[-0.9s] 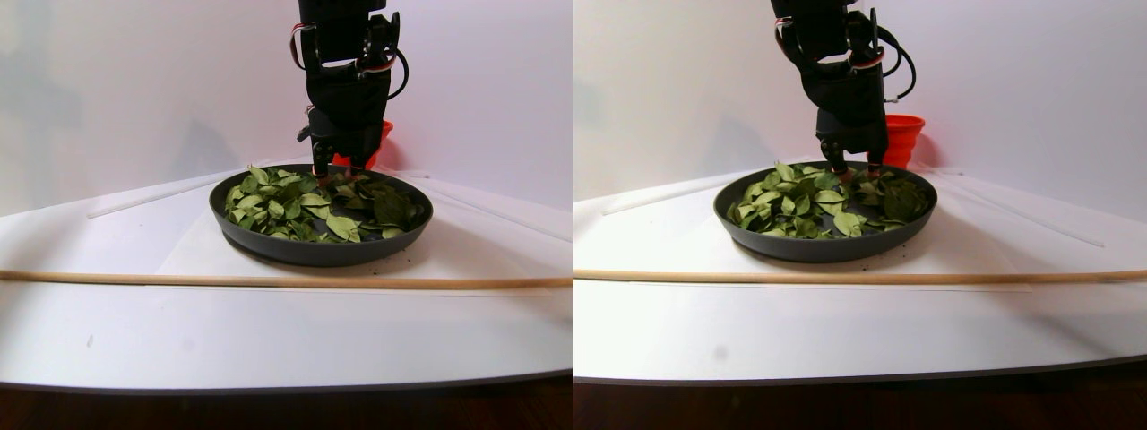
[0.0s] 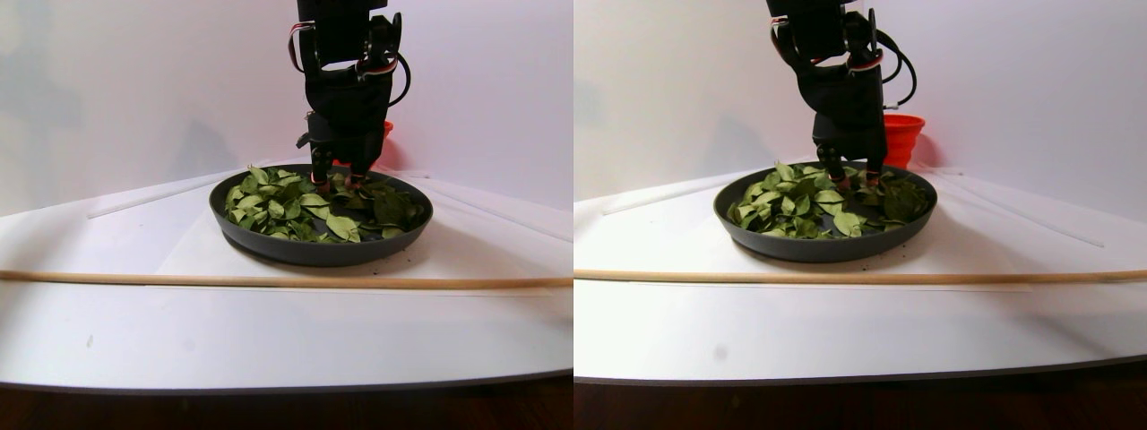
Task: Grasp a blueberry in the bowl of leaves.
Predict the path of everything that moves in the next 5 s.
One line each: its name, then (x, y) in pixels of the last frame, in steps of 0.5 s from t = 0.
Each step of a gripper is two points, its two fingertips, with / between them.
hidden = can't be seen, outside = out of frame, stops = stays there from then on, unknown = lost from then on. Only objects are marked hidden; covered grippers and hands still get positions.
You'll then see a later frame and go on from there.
black robot gripper: (321, 188)/(355, 186) (318, 178)/(351, 176) (314, 171)/(347, 170) (310, 175)/(342, 175) (305, 179)/(337, 181) (301, 184)/(333, 185) stops

